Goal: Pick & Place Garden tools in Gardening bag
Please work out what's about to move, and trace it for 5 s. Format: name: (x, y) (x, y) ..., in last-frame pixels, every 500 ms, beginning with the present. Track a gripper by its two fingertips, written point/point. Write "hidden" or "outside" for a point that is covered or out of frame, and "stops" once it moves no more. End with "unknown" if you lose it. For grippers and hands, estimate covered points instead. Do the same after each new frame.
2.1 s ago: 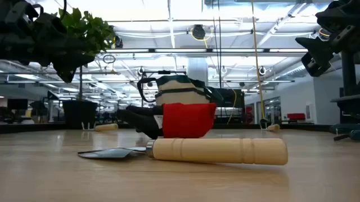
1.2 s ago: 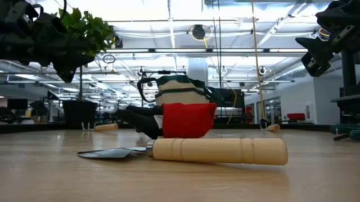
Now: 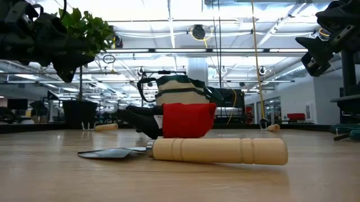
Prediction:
robot's left gripper: (95, 58)/(87, 46) (95, 58)/(87, 46) (99, 52)/(94, 37) (97, 12)/outside (68, 23)/(78, 3) outside outside outside outside outside outside

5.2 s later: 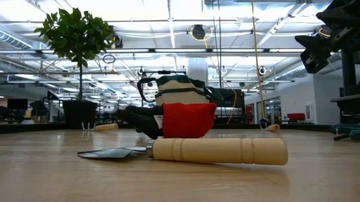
robot's left gripper: outside outside outside outside outside outside outside outside outside outside (49, 21)/(57, 20)

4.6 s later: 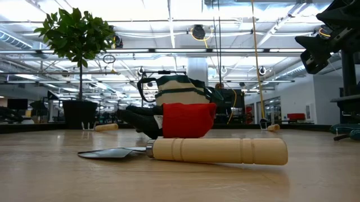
green spray bottle: hidden (83, 47) (123, 41) (163, 34) (202, 27) (189, 43) (178, 58) (175, 72) (179, 77) (181, 82) (181, 89)
robot's left gripper: outside (72, 13)/(79, 12) outside (186, 1)/outside (185, 12)/(188, 9) (179, 23)/(181, 21) (172, 38)/(175, 36) (171, 53)/(174, 51) (171, 60)/(174, 59) (175, 64)/(178, 63) (171, 69)/(175, 68)

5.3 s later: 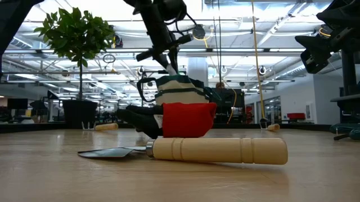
green spray bottle: (181, 93) (180, 97) (180, 97) (180, 97) (180, 97) (180, 98) (180, 98) (179, 98) (182, 98) (186, 98) (187, 98)
robot's left gripper: (174, 75)/(177, 73) (174, 75)/(182, 72) (174, 60)/(182, 56) (161, 55)/(169, 51) (160, 74)/(168, 71) (163, 79)/(171, 77) (165, 79)/(173, 77) (167, 79)/(171, 78) (171, 77)/(175, 76) (178, 74)/(182, 72) (179, 73)/(183, 71)

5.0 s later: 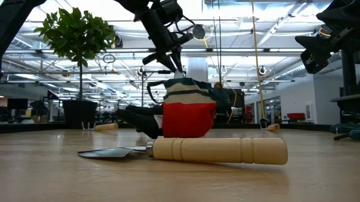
red and black gardening gloves: (170, 120) (170, 120) (170, 120) (170, 120) (170, 120) (170, 120) (170, 120) (170, 120) (170, 120) (169, 120) (176, 103)
robot's left gripper: (179, 73)/(183, 71) (185, 68)/(188, 66) (187, 56)/(190, 53) (182, 29)/(185, 23) (184, 29)/(189, 22) (180, 39)/(195, 17) (181, 55)/(202, 34) (182, 93)/(197, 88) (178, 101)/(190, 104) (176, 136)/(184, 146) (184, 112)/(186, 112)

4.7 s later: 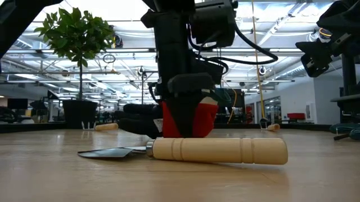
red and black gardening gloves: (169, 120) (180, 92) (192, 64) (197, 53) (195, 65) (194, 70) (195, 72) (194, 75) (191, 77) (192, 78) (193, 83)
robot's left gripper: (173, 135)/(180, 141) (203, 74)/(207, 72) (208, 36)/(211, 34) (210, 52)/(213, 51) (204, 66)/(207, 65) (202, 66)/(206, 66) (205, 72)/(209, 72) (200, 79)/(203, 79) (199, 80)/(202, 81) (194, 80)/(204, 81) (191, 71)/(203, 72)

